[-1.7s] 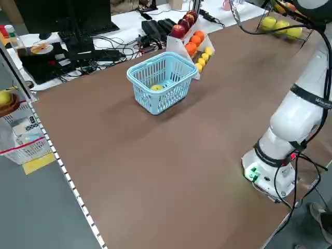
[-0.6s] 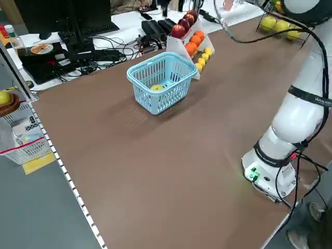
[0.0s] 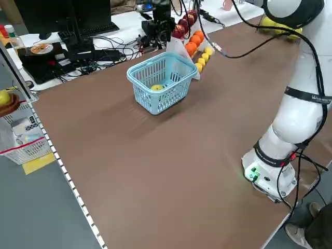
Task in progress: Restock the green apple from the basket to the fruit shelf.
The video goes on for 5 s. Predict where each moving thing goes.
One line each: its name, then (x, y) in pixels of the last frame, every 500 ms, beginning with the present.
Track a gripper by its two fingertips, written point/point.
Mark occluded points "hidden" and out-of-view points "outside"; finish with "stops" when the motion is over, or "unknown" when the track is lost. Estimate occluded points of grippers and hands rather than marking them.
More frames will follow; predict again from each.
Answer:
black robot gripper: (155, 45)/(169, 42) (153, 61)/(166, 56) (151, 77)/(164, 71) (150, 88)/(162, 80) (151, 90)/(162, 83) (151, 92)/(162, 86) stops

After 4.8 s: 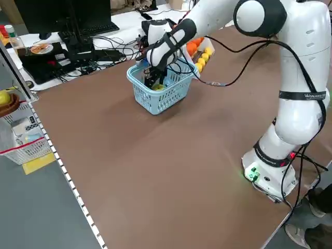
green apple: (158, 91) (159, 90) (159, 90) (159, 89) (159, 80) (162, 61) (181, 38) (201, 15) (236, 11) (254, 1) (263, 6)
black robot gripper: (152, 93)/(163, 87) (152, 92)/(163, 86) (152, 92)/(163, 86) (152, 90)/(163, 84) (152, 82)/(163, 76) (155, 62)/(167, 55) (175, 40)/(185, 33) (195, 18)/(203, 11) (232, 16)/(240, 8) (250, 6)/(258, 0) (258, 10)/(266, 4)

